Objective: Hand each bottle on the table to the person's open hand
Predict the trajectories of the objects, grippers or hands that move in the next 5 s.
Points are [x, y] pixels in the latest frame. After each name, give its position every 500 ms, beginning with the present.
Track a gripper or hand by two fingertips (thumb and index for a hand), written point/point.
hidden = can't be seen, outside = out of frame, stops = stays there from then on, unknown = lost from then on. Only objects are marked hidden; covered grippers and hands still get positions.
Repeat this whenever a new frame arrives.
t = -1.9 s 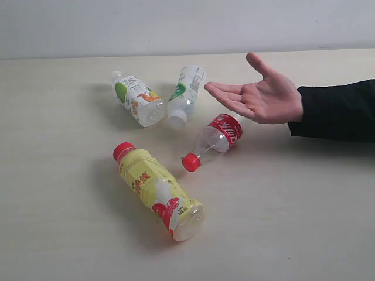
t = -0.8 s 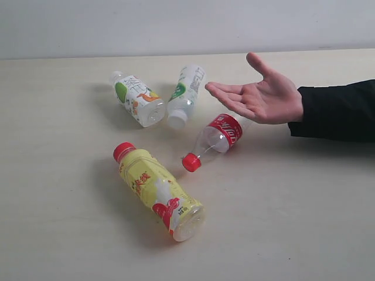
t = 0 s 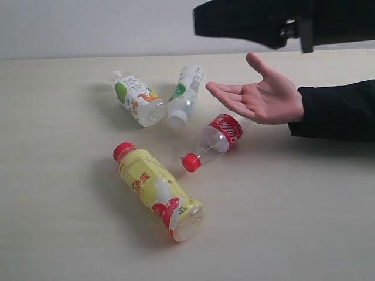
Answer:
yellow bottle with red cap: [159, 191] [159, 191] [159, 191] [159, 191] [159, 191] [159, 191] [155, 194] [151, 195] [172, 171] [233, 128] [294, 85]
person's hand: [250, 55]/[210, 84] [249, 56]/[210, 84] [249, 56]/[210, 84] [249, 56]/[210, 84] [249, 56]/[210, 84] [249, 56]/[210, 84] [249, 56]/[210, 85] [249, 56]/[210, 85] [249, 59]/[210, 87] [247, 64]/[211, 90] [246, 69]/[212, 93]
robot's right gripper: [188, 28]/[188, 28] [182, 22]/[182, 22] [255, 57]/[256, 56] [184, 168]/[193, 156] [151, 189]/[175, 159] [137, 199]/[164, 166] [134, 205]/[161, 173] [137, 215]/[163, 183] [120, 168]/[149, 138] [248, 78]/[283, 62] [263, 94]/[298, 86]

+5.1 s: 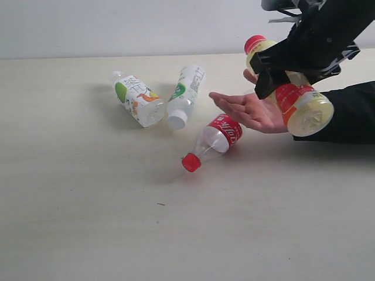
yellow bottle with red cap: [289, 87] [282, 97] [279, 97] [277, 100] [275, 104] [275, 103] [294, 82] hidden hidden hidden hidden
person's hand: [246, 71]/[212, 94] [243, 80]/[216, 92] [243, 83]/[218, 92] [244, 84]/[219, 92] [245, 85]/[219, 92] [249, 85]/[220, 90] [275, 53]/[249, 51] outside outside outside outside
robot's right gripper: [258, 95]/[293, 89] [252, 107]/[286, 100] [250, 106]/[283, 100] [248, 105]/[281, 100] [246, 106]/[283, 101] [309, 1]/[310, 1] outside outside outside stops

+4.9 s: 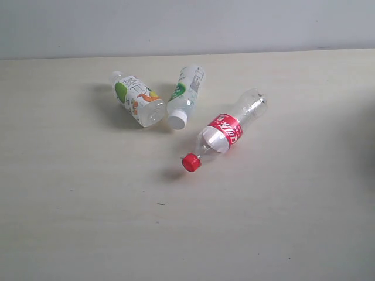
person's hand: outside outside outside [286, 14]/[245, 34] [255, 45]/[215, 69] [250, 50]/[214, 73] [248, 53]/[213, 76] [249, 52]/[214, 74] [250, 53]/[215, 74] stops
robot's right gripper: outside outside outside outside outside outside outside outside [149, 61]/[149, 61] [131, 77]/[136, 75] [120, 94]/[142, 81]

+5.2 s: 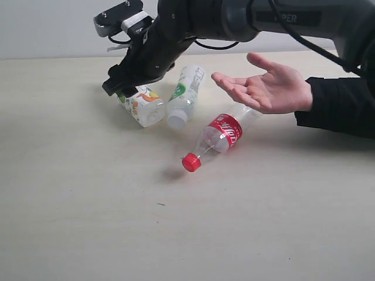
clear bottle with fruit label: [138, 100] [138, 100] [138, 100] [138, 100] [138, 100] [136, 100] [134, 93] [131, 80] [130, 75] [129, 73] [124, 63]
white bottle with green label: [186, 95] [186, 95] [186, 95] [189, 96] [195, 97] [212, 100] [212, 99] [206, 98] [193, 96] [182, 94] [185, 95]
person's hand: [249, 56]/[215, 74] [248, 57]/[215, 75] [248, 58]/[214, 76] [248, 59]/[214, 76] [248, 59]/[214, 77] [248, 60]/[214, 78] [247, 61]/[214, 80] stops
robot's right gripper: [118, 94]/[145, 76] [119, 102]/[149, 82] [126, 107]/[155, 87] [127, 111]/[156, 91] [129, 120]/[157, 102] [130, 117]/[153, 102] [129, 114]/[151, 100] [122, 92]/[147, 78] [123, 93]/[147, 79] [123, 95]/[148, 80] [125, 100]/[149, 86]

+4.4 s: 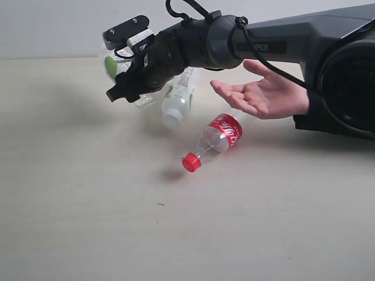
clear bottle with fruit label: [130, 76] [125, 65] [120, 55] [137, 45] [243, 34] [301, 36] [290, 59] [279, 83] [276, 86] [274, 89] [272, 91]
white bottle with green label: [181, 94] [184, 95] [188, 95] [189, 95] [185, 94] [182, 94] [184, 94] [186, 95] [184, 94] stops
person's hand: [245, 63]/[213, 81] [245, 63]/[213, 81] [245, 63]/[213, 81] [246, 63]/[213, 82] [246, 64]/[214, 83] [247, 64]/[215, 83] [248, 66]/[216, 82] [250, 67]/[217, 82] [251, 68]/[220, 79] [252, 69]/[222, 77] [253, 69]/[223, 75]
robot's right gripper: [123, 93]/[148, 79] [125, 100]/[149, 86] [125, 100]/[149, 86] [109, 54]/[140, 40] [233, 0]/outside [278, 63]/[321, 56] [270, 92]/[308, 86] [262, 99]/[297, 92] [258, 109]/[292, 101] [256, 111]/[295, 100] [259, 95]/[300, 84]

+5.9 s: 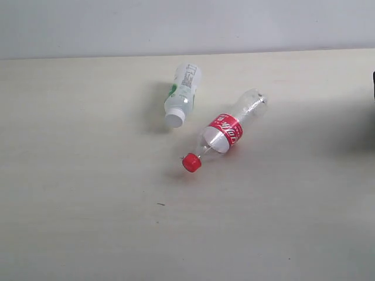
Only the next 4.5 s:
person's hand: outside outside outside outside outside [286, 7]/[253, 27] [255, 44]/[215, 75] [256, 47]/[213, 82] [254, 50]/[213, 87] [254, 52]/[213, 87]
robot's left gripper: outside outside outside outside outside outside outside outside [108, 77]/[129, 78] [147, 67]/[180, 69]

